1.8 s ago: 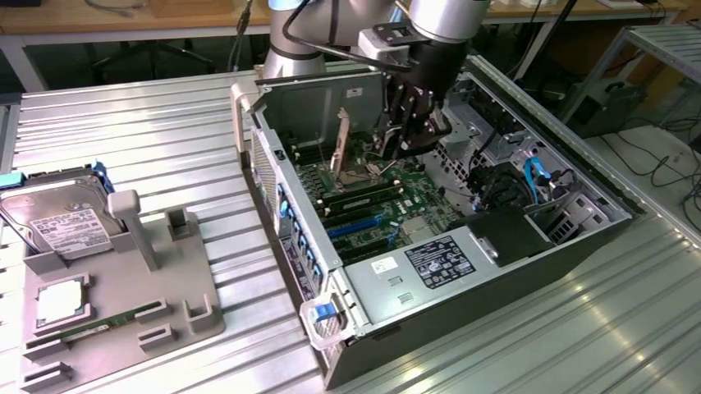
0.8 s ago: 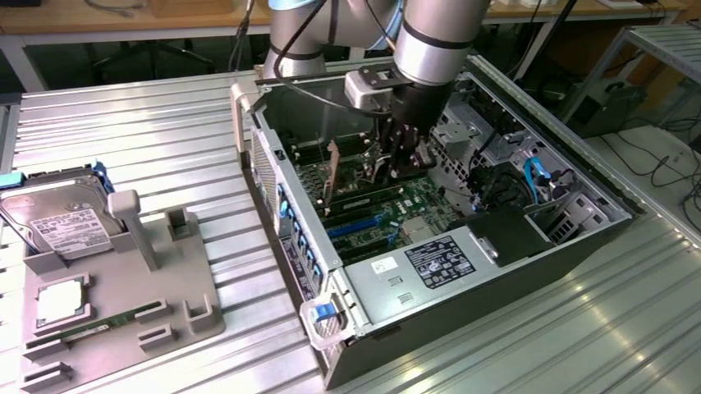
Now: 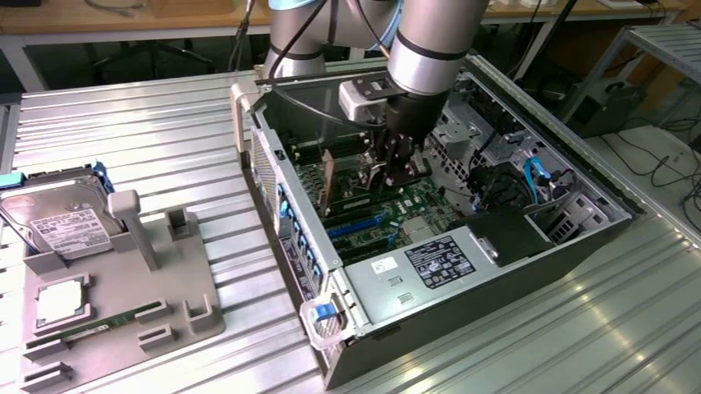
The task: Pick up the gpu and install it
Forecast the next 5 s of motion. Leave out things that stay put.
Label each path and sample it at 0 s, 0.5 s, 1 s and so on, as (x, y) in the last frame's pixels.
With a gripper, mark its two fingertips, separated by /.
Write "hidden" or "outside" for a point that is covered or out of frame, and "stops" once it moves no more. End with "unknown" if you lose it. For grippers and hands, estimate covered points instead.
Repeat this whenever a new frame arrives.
graphics card with metal bracket: (369, 183) (367, 186) (366, 188) (364, 191) (363, 194) (362, 197) (360, 200) (359, 201) (358, 202) stops
gripper: (381, 181)/(386, 190) (381, 184)/(387, 193) (377, 186)/(383, 195) (374, 188)/(380, 197) (373, 191)/(379, 201) (373, 196)/(379, 205) (371, 198)/(376, 208) (369, 200)/(375, 209) (369, 200)/(374, 210) stops

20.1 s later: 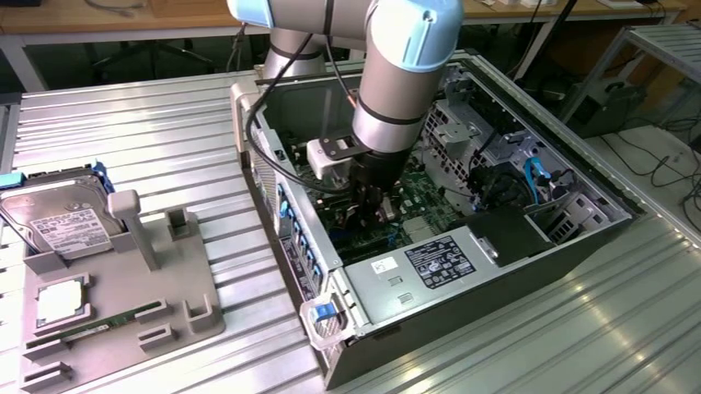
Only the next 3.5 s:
gripper: (355, 219)/(360, 228) (355, 222)/(360, 231) (355, 222)/(359, 231) (354, 219)/(361, 232) (356, 212)/(363, 225) (358, 200)/(366, 214) (361, 190)/(369, 203) (365, 196)/(365, 197)

